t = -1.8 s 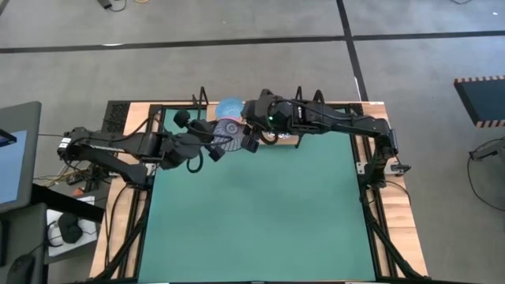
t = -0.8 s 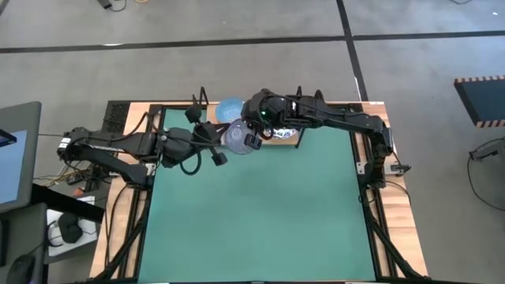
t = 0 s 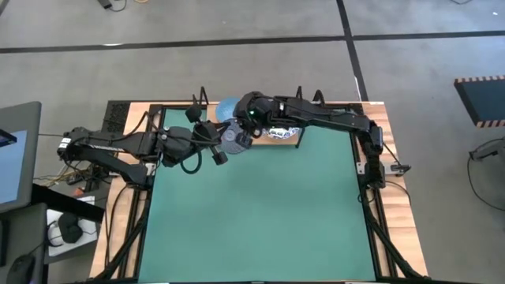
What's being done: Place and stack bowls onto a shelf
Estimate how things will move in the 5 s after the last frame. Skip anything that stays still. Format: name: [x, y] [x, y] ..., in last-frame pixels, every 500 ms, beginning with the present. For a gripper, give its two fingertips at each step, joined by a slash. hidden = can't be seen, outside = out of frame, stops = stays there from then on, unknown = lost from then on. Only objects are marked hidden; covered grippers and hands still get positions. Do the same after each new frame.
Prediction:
blue striped bowl: [234, 136] [234, 134] [234, 125] [237, 124] [232, 114] [231, 111] [232, 111] [231, 109] [232, 109] stops
robot's left gripper: [230, 122]/[230, 122] [230, 122]/[230, 122] [214, 108]/[217, 113] [214, 103]/[218, 109] [217, 104]/[220, 110] [215, 109]/[218, 115] [213, 112]/[216, 118] [211, 113]/[215, 119] [210, 115]/[213, 121] [209, 115]/[212, 120] [198, 112]/[202, 117]
robot's right gripper: [238, 122]/[239, 121] [237, 120]/[237, 119] [240, 111]/[240, 110] [242, 116]/[243, 115] [238, 108]/[238, 108] [238, 106]/[239, 106] [239, 107]/[241, 106] [237, 101]/[239, 100] [240, 103]/[242, 102] [238, 104]/[245, 100] [234, 99]/[241, 94]

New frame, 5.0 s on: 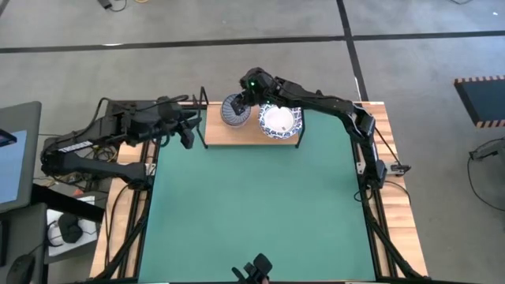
robot's left gripper: [198, 112]/[202, 117] [198, 119]/[201, 124] [198, 122]/[202, 127] [203, 125]/[206, 131] [207, 116]/[210, 123] [218, 119]/[218, 120] [202, 111]/[202, 111] [197, 125]/[197, 125] [191, 137]/[191, 137] [188, 144]/[188, 144] [192, 147]/[192, 147]
robot's right gripper: [234, 99]/[241, 94] [232, 101]/[239, 95] [231, 102]/[238, 95] [230, 100]/[237, 93] [228, 97]/[234, 90] [254, 122]/[254, 117] [301, 142]/[301, 141] [320, 152]/[320, 152] [323, 163]/[323, 163] [323, 171]/[323, 171] [325, 180]/[325, 180]

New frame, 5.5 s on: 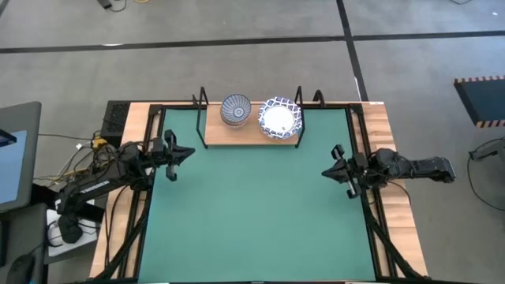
robot's left gripper: [195, 150]/[195, 150] [196, 165]/[196, 165] [198, 155]/[198, 155] [198, 160]/[198, 160] stops
robot's right gripper: [323, 173]/[323, 173] [320, 181]/[319, 180] [321, 184]/[320, 184] stops

